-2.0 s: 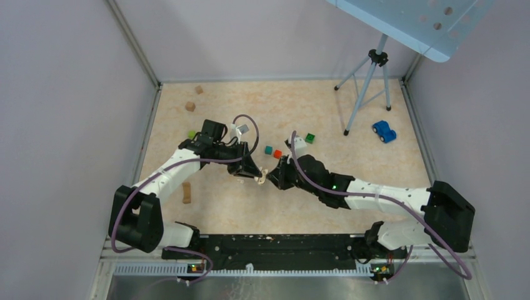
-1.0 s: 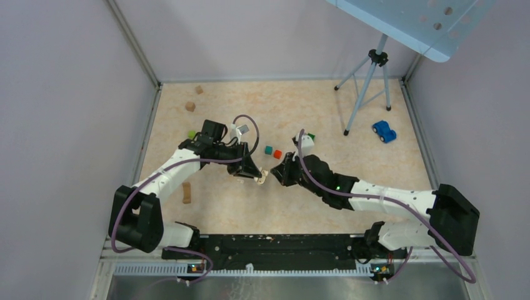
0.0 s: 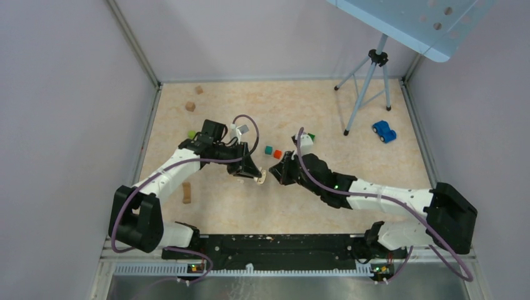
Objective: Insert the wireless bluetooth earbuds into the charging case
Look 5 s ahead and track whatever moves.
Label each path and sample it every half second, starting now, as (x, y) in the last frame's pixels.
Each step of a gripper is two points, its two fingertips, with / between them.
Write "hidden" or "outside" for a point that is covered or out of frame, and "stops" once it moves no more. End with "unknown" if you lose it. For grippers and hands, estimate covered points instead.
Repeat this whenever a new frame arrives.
beige earbud charging case: (261, 177) (221, 158) (216, 164) (215, 164) (217, 164) (219, 165) (221, 166) stops
robot's left gripper: (258, 176)/(261, 175) (220, 156)/(223, 154) (214, 163)/(217, 160) (214, 163)/(216, 160) (214, 163)/(217, 160) (217, 165)/(220, 162) stops
robot's right gripper: (270, 168)/(271, 168) (266, 184)/(273, 183) (237, 182)/(246, 179) (237, 184)/(244, 181) (240, 181)/(242, 180) (279, 190)/(281, 189) (287, 191)/(298, 187) (284, 186)/(294, 187) (274, 193)/(285, 195) (280, 192)/(291, 195) (282, 183)/(293, 186)

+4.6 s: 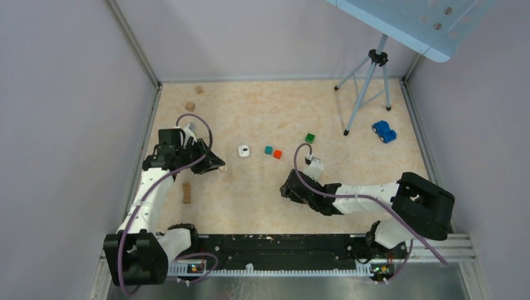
beige earbud charging case: (223, 167) (224, 167) (231, 171) (237, 174) (239, 175) (240, 175) (242, 177) (246, 176) (253, 175) (258, 167) (259, 164)
robot's left gripper: (221, 165)/(224, 163) (221, 166)/(224, 163) (228, 169)/(231, 167) (236, 172)/(239, 171) (237, 173)/(240, 171) (238, 174)/(242, 172) (240, 175)/(243, 174) (241, 175)/(244, 174) (251, 176)/(253, 174) (256, 166)/(258, 163) (256, 164)/(258, 161)
robot's right gripper: (282, 188)/(293, 191) (281, 183)/(290, 184) (281, 184)/(289, 184) (283, 187)/(289, 186) (277, 192)/(285, 190) (280, 195)/(288, 191) (277, 192)/(284, 188) (279, 190)/(281, 189) (283, 183)/(285, 182) (277, 158)/(279, 158) (268, 157)/(270, 156)

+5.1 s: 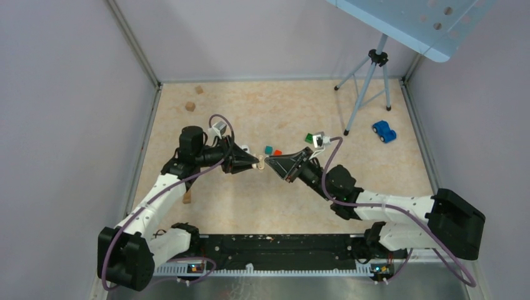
beige earbud charging case: (259, 163) (259, 163) (259, 163) (259, 164) (259, 164) (260, 164) (260, 165) (261, 166) (273, 174) (306, 184) (317, 181)
robot's left gripper: (257, 163)/(258, 160) (258, 162)/(259, 159) (258, 164)/(259, 161) (258, 165)/(259, 162) (258, 164)/(259, 161) (258, 164)/(259, 161) (258, 165)/(259, 162) (258, 168)/(259, 165) (267, 173)/(268, 171) (306, 183)/(309, 181) (314, 180)/(317, 180)
robot's right gripper: (266, 158)/(268, 157) (263, 159)/(264, 158) (262, 161)/(263, 160) (260, 162)/(261, 161) (261, 163)/(262, 162) (263, 163)/(265, 162) (263, 164)/(267, 162) (265, 165)/(273, 160) (304, 162)/(318, 165) (346, 173)/(361, 182) (345, 175)/(361, 184)

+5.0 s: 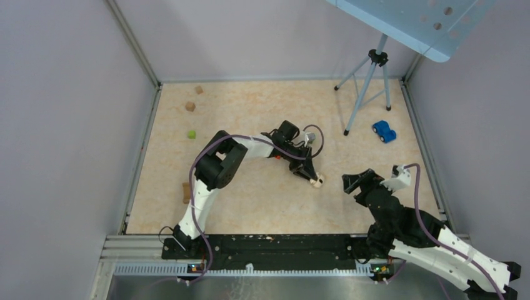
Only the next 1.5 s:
robot's left gripper: (314, 180)/(317, 179) (300, 160)/(314, 163) (237, 163)/(259, 168) (231, 169)/(253, 173)

